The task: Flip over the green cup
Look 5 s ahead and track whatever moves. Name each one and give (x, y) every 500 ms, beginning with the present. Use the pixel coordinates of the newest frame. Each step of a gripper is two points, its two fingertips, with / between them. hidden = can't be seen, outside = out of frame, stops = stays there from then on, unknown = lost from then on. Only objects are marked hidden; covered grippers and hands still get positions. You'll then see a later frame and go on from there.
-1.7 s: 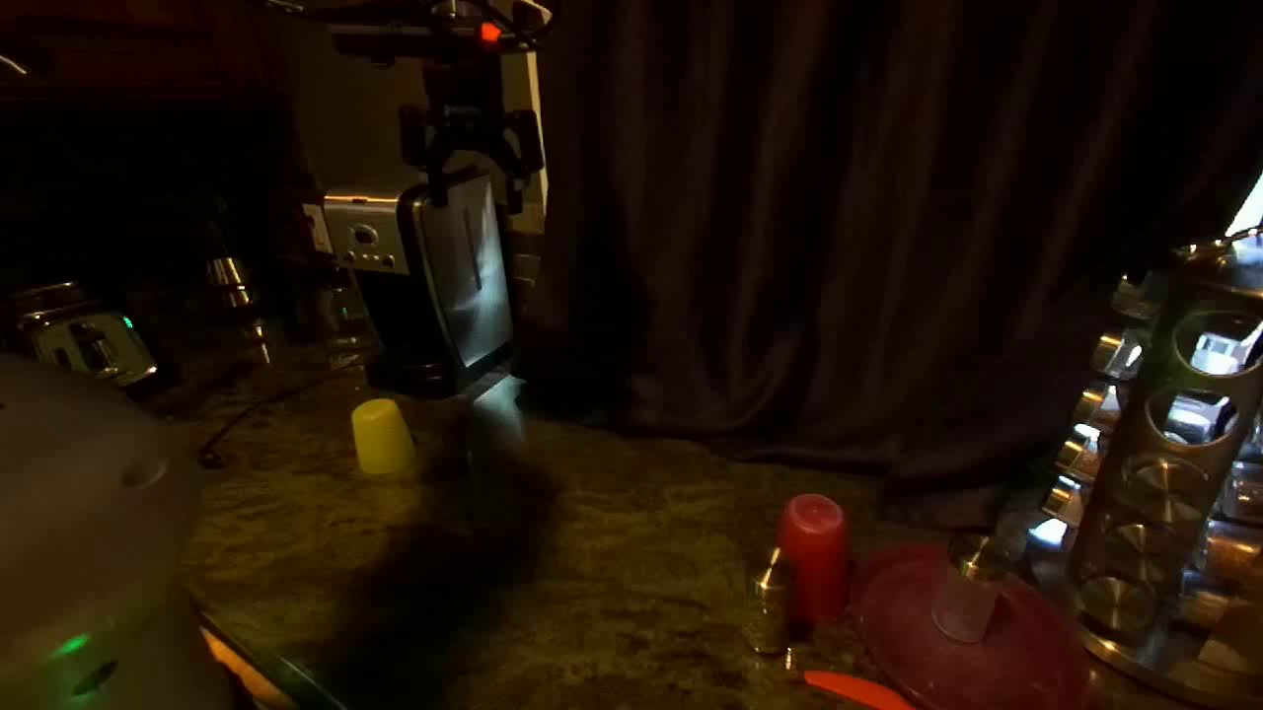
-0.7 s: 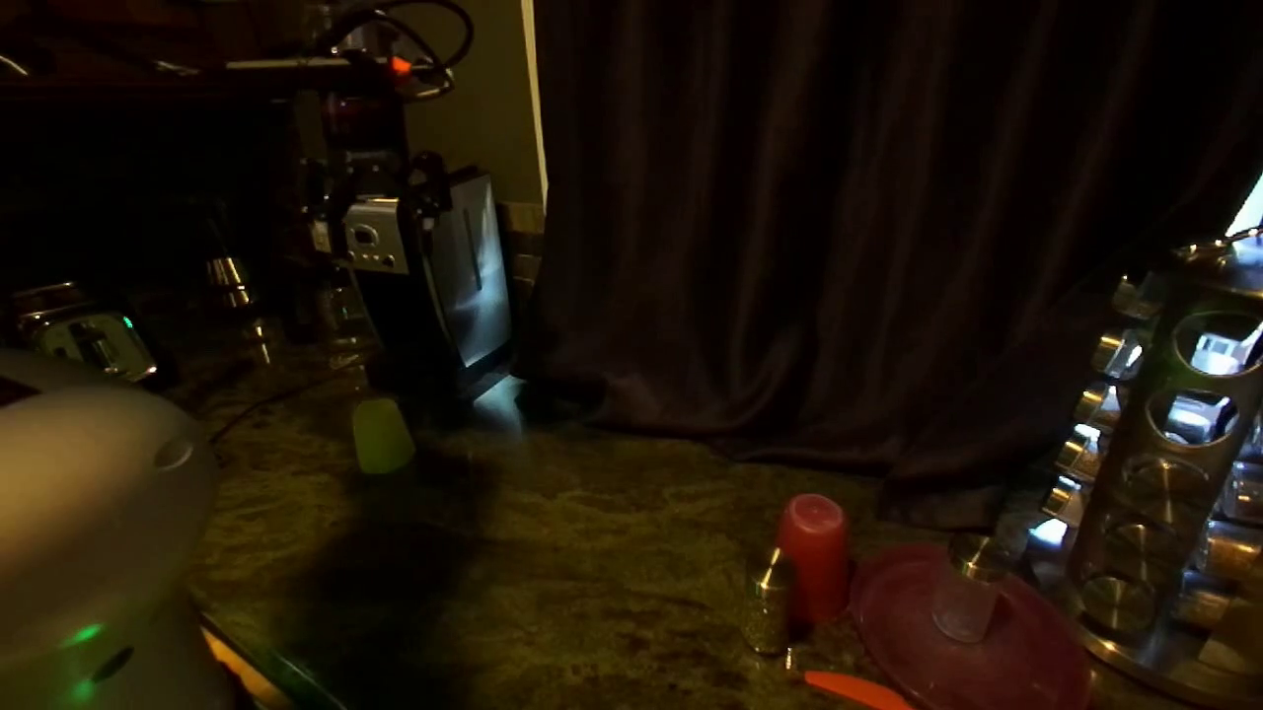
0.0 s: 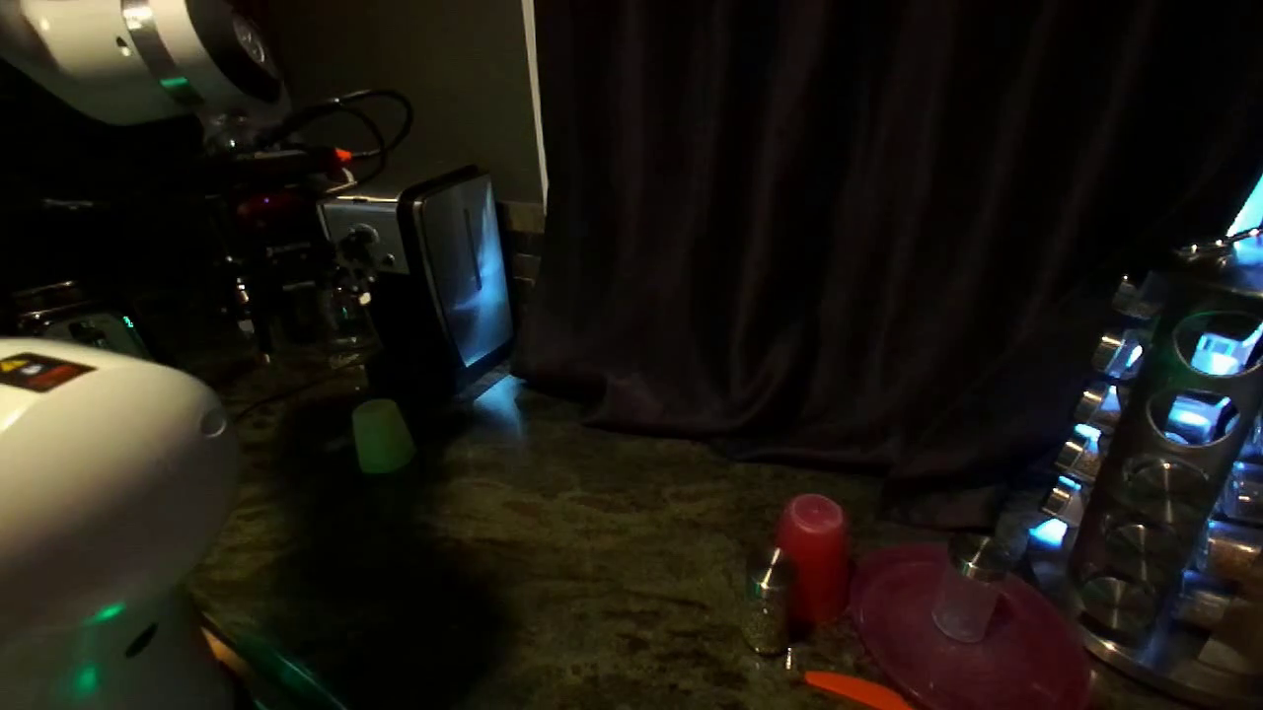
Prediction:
gripper: (365, 329)/(278, 350) (391, 343)/(321, 379) (390, 347)/(322, 383) (390, 356)/(337, 396) (385, 378)/(334, 417) (381, 388)/(338, 429) (387, 383)/(352, 422) (388, 377)/(356, 413) stops

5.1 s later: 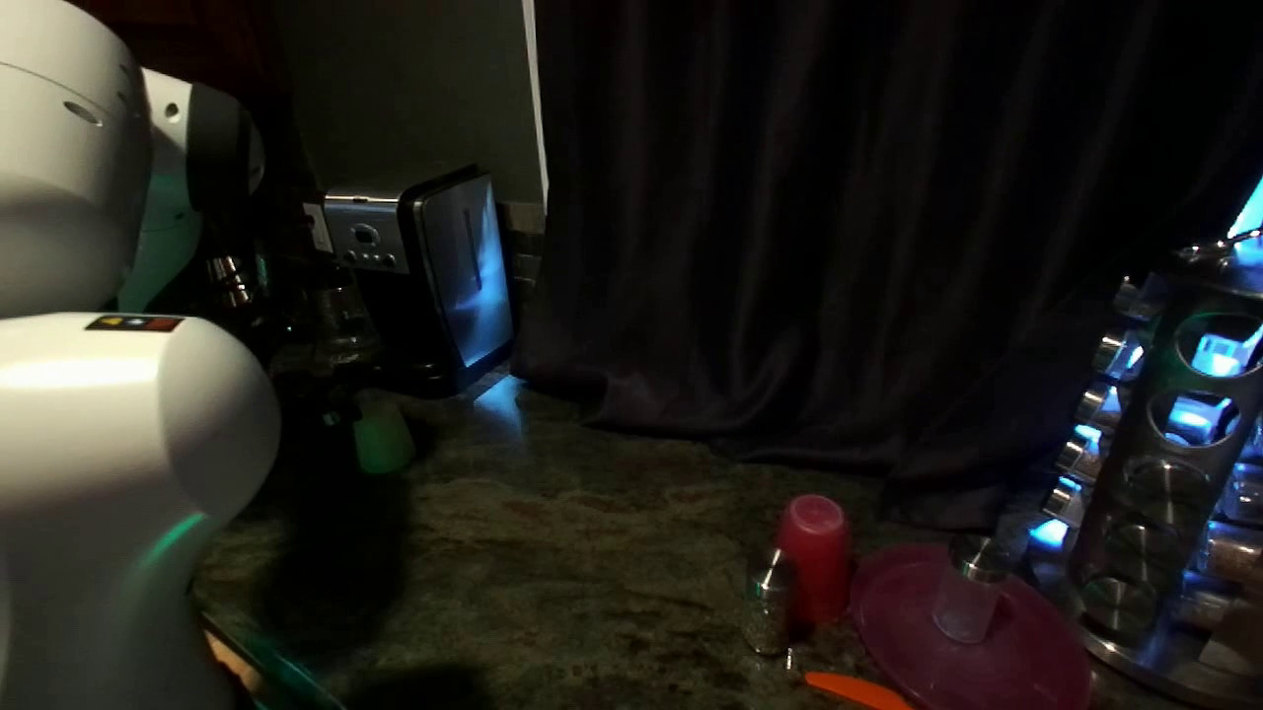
gripper: (393, 375)/(361, 408) (385, 377)/(352, 409) (386, 377)/(354, 410) (395, 376)/(364, 410) (408, 381)/(378, 415) (410, 388)/(389, 411) (410, 388)/(390, 411) (408, 386)/(379, 418) (408, 390)/(379, 421) (409, 397)/(387, 422) (417, 390)/(388, 416)

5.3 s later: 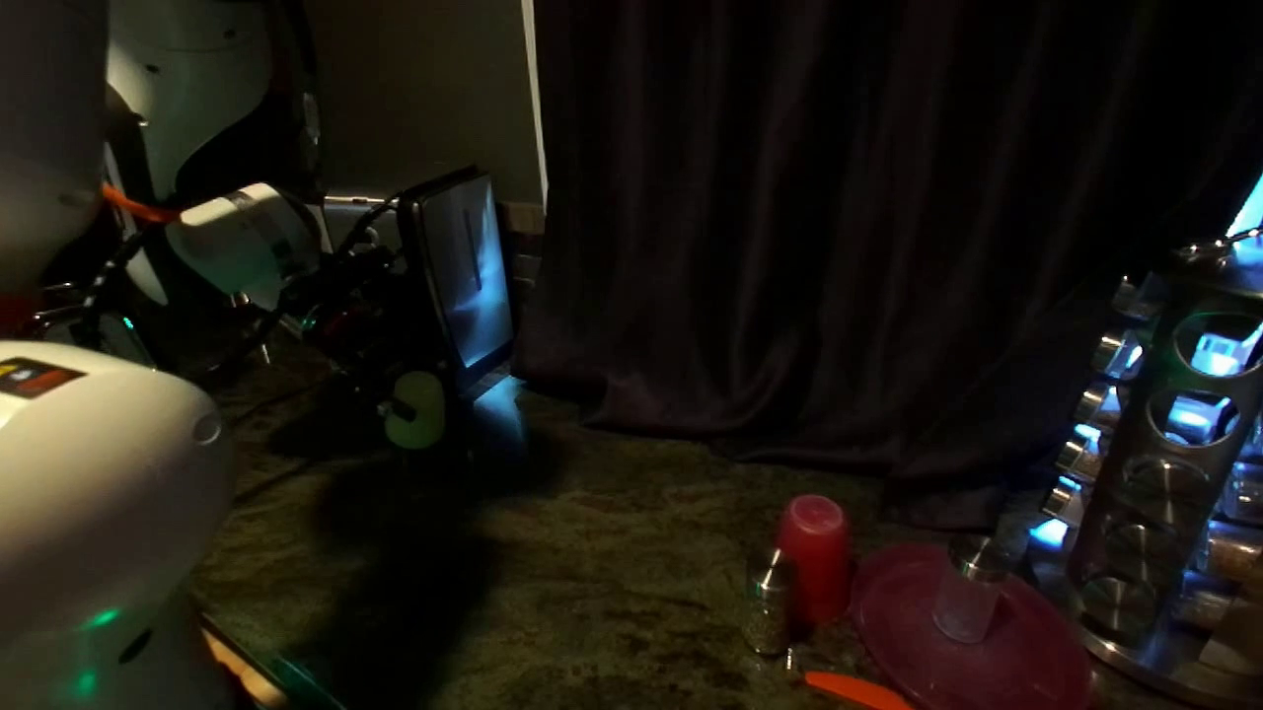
green plastic cup: (414, 408) (443, 405) (451, 392) (411, 394) (384, 428) (393, 442) (412, 449) (402, 452) (389, 456) (369, 473) (354, 490)
gripper: (452, 388)/(417, 415) (492, 412)/(451, 437) (486, 402)/(444, 423) (436, 399)/(395, 418) (399, 447)/(358, 467) (416, 453)/(381, 478) (435, 449)/(398, 481) (431, 435)/(382, 477) (418, 363)/(368, 412) (393, 359)/(349, 419) (393, 367)/(350, 429)

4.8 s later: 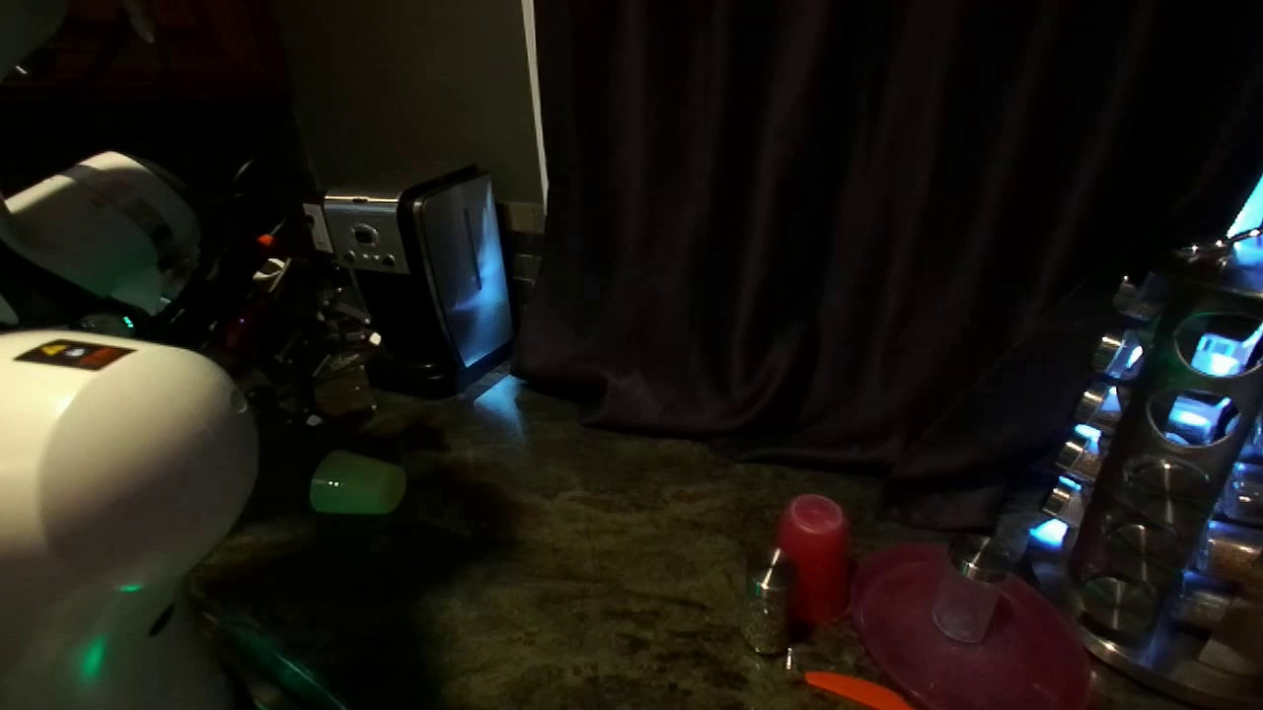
green plastic cup: (357, 485) (349, 497) (345, 502) (352, 492) (365, 478) (379, 464) (384, 457) (378, 462) (365, 475) (354, 489) (362, 485)
gripper: (395, 361)/(351, 422) (378, 391)/(331, 456) (353, 412)/(301, 475) (347, 435)/(293, 496) (348, 434)/(298, 492) (348, 433)/(300, 491) (350, 438)/(316, 486) (337, 435)/(316, 474) (346, 432)/(333, 469) (368, 426)/(356, 468) (387, 429)/(377, 461)

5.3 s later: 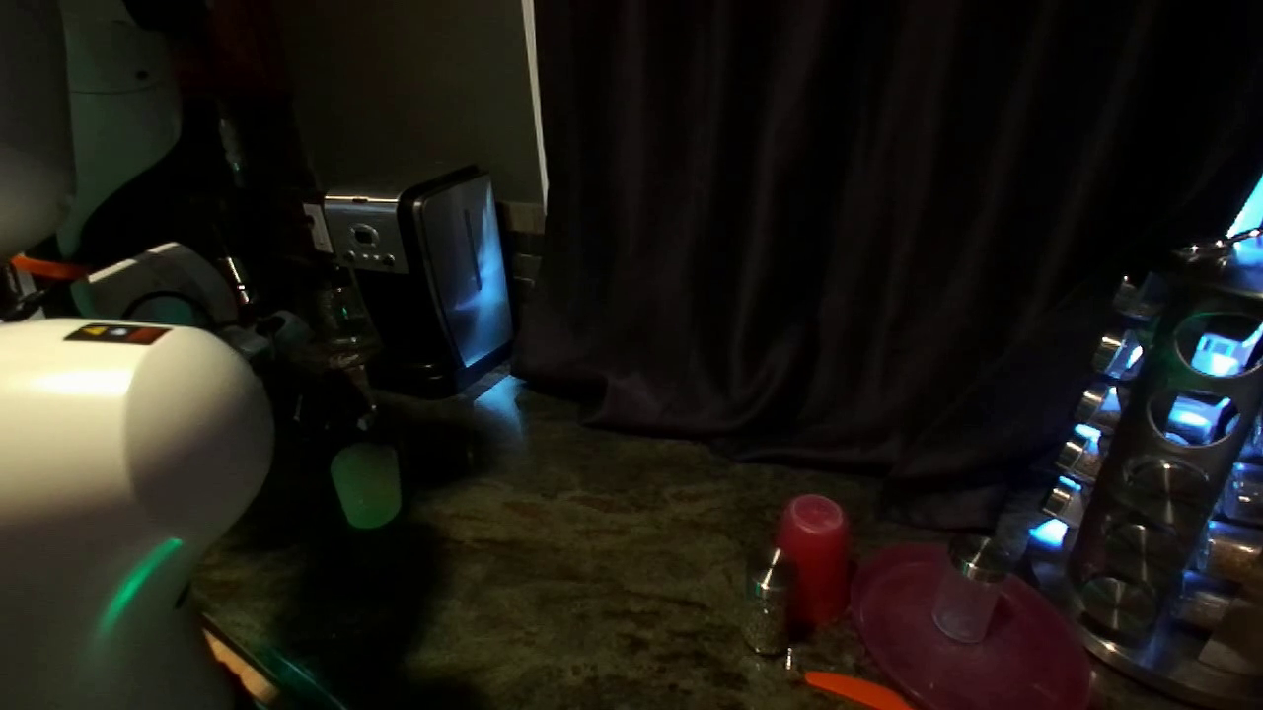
green plastic cup: (367, 483) (369, 483) (367, 446) (405, 414) (414, 398) (399, 383) (395, 378) (392, 374) (397, 379) (408, 390) (419, 401)
gripper: (388, 437)/(383, 454) (383, 444)/(382, 446) (371, 400)/(370, 402) (429, 387)/(428, 388) (437, 379)/(435, 379) (414, 355)/(412, 356) (396, 366)/(394, 366) (403, 364)/(400, 364) (424, 352)/(422, 352) (436, 371)/(433, 371) (441, 382)/(438, 382)

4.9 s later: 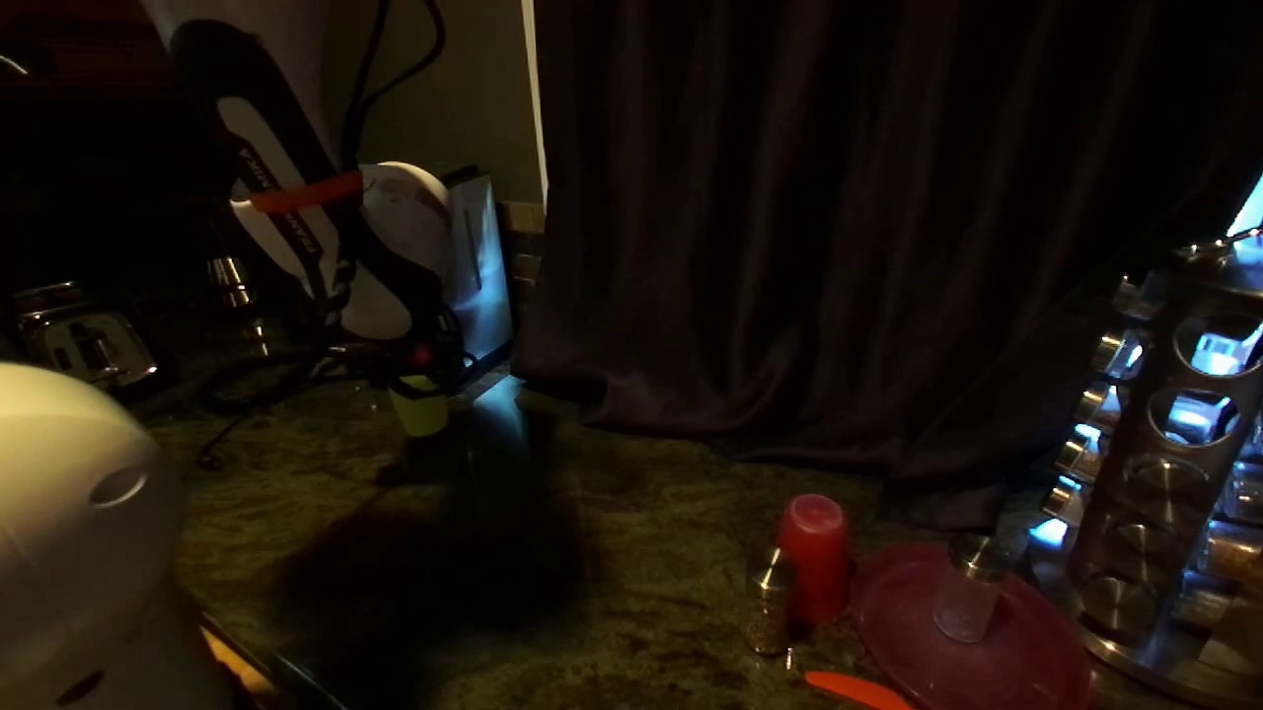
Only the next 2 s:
gripper: (440, 381)/(437, 381) (445, 395)/(441, 396) (459, 404)/(422, 405) (471, 391)/(416, 391) (467, 354)/(416, 348)

